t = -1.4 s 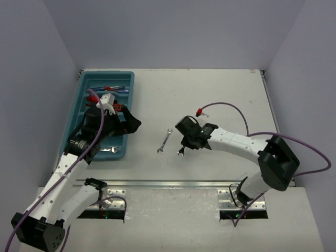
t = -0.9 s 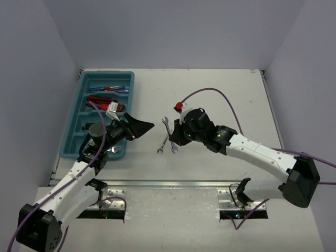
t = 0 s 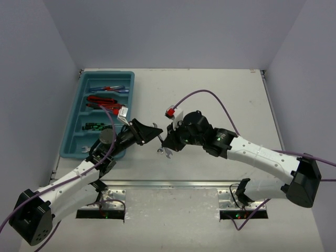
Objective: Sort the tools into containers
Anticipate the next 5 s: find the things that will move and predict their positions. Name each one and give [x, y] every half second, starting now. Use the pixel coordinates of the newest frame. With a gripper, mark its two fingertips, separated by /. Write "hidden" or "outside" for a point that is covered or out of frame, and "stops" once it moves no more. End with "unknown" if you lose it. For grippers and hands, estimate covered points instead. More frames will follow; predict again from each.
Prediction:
larger silver wrench: [162, 141] [147, 128] [115, 129] [102, 144] [106, 149] stops
smaller silver wrench: [165, 141] [165, 141] [165, 141] [165, 141] [165, 141] [165, 141] [171, 144] [173, 140] [174, 136] [171, 135] [150, 126]
robot's left gripper: [159, 130]/[162, 130] [157, 127]/[157, 127] [98, 118]/[98, 118] [89, 139]/[91, 135] [87, 137]/[97, 122] [91, 126]/[105, 117] [95, 126]/[110, 118] [116, 123]/[129, 119] [149, 126]/[159, 123] [167, 128]/[173, 127] [168, 124]/[168, 124]
robot's right gripper: [163, 143]/[163, 143] [159, 145]/[172, 135] [177, 136]/[194, 128] [178, 141]/[195, 135] [164, 136]/[180, 139] [160, 138]/[169, 140] [168, 142]/[168, 142] [173, 139]/[173, 139] [174, 133]/[174, 133] [171, 135]/[171, 135] [164, 138]/[178, 132]

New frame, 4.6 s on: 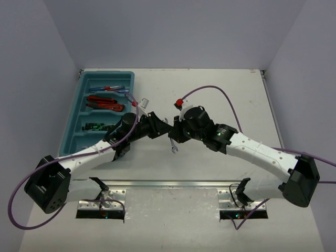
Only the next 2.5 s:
smaller silver wrench: [170, 135] [143, 123] [104, 135] [96, 148] [97, 152] [97, 152]
robot's left gripper: [172, 128]/[173, 127] [148, 117]/[148, 117] [83, 129]/[83, 129] [82, 139]/[90, 123] [79, 103]/[101, 97] [80, 121]/[103, 120]
robot's right gripper: [170, 134]/[170, 134] [168, 138]/[184, 131] [182, 139]/[199, 134] [187, 137]/[205, 131] [226, 121]/[249, 116] [245, 142]/[268, 136]

